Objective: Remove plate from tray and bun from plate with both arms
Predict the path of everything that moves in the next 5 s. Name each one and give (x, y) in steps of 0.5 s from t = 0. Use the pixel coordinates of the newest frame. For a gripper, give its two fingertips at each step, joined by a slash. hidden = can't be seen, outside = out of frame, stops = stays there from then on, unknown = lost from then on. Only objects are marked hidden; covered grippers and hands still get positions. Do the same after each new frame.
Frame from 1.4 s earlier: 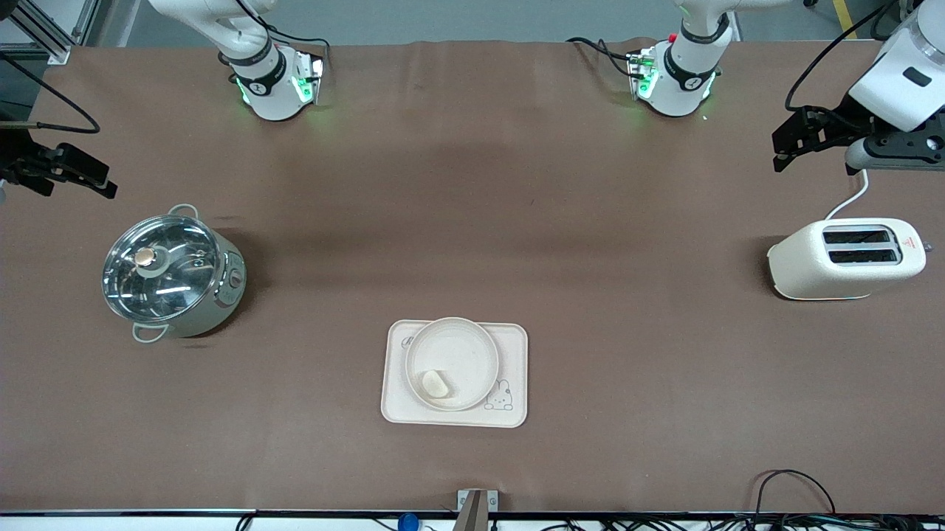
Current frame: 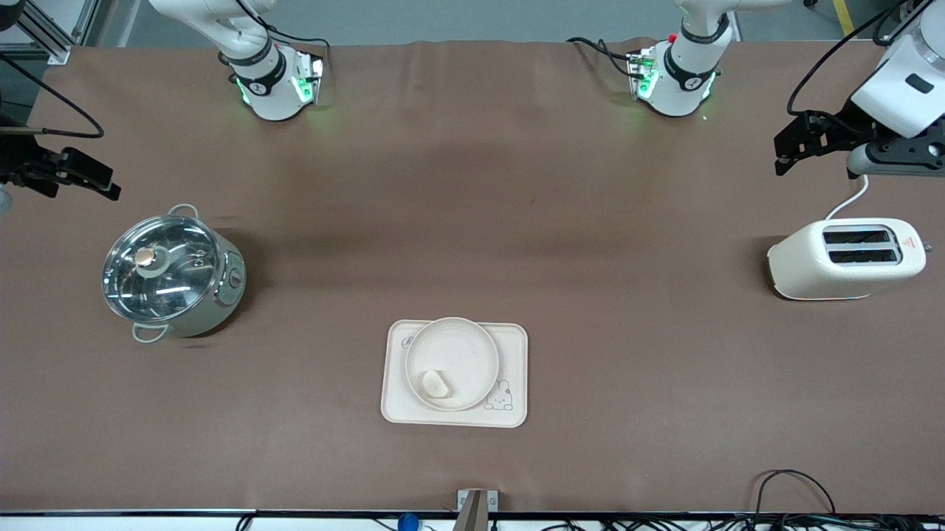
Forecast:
round cream plate: (452, 363) (452, 363) (452, 363) (452, 363) (452, 363) (450, 364) (448, 367) (445, 369) (436, 333) (431, 274) (444, 250)
small white bun: (434, 383) (434, 383) (434, 383) (434, 383) (434, 383) (433, 385) (430, 387) (428, 390) (420, 354) (418, 296) (432, 272)
robot's left gripper: (779, 171)/(846, 174) (777, 178)/(842, 181) (783, 181)/(849, 185) (779, 189)/(843, 193) (778, 190)/(842, 193) (778, 190)/(842, 194) (779, 191)/(843, 194) (779, 191)/(842, 195) (778, 192)/(842, 195) (773, 191)/(837, 195) (768, 197)/(830, 201)
robot's right gripper: (58, 192)/(115, 194) (78, 195)/(130, 196) (248, 267)/(287, 269) (362, 335)/(395, 342) (387, 372)/(412, 378) (399, 367)/(421, 371) (401, 365)/(423, 367) (408, 369)/(409, 369) (387, 347)/(388, 347) (382, 266)/(383, 266) (402, 258)/(403, 257)

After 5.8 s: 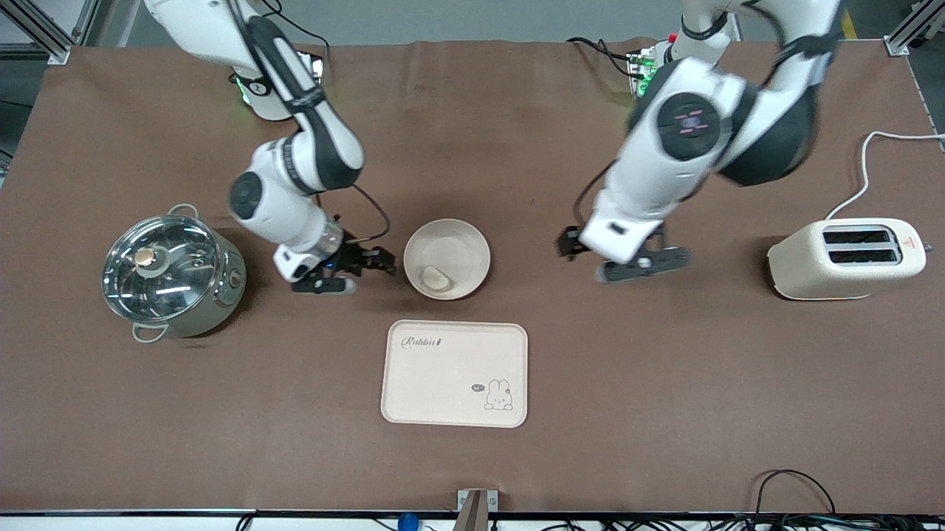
small white bun: (436, 279) (436, 279) (436, 279) (436, 279) (439, 279) (449, 288) hidden (665, 353) (657, 375) (651, 391) (651, 391)
robot's left gripper: (571, 256)/(619, 246) (451, 275)/(488, 260) (428, 280)/(454, 263) (427, 283)/(446, 270) (434, 281)/(438, 278) (488, 298)/(489, 297) (636, 354)/(637, 353) (660, 366)/(671, 355) (665, 371)/(695, 340) (720, 312)/(771, 292) (785, 204)/(852, 207)
robot's right gripper: (363, 272)/(394, 271) (288, 274)/(324, 270) (146, 241)/(190, 242) (49, 186)/(106, 188) (33, 215)/(93, 220) (26, 203)/(86, 208) stops

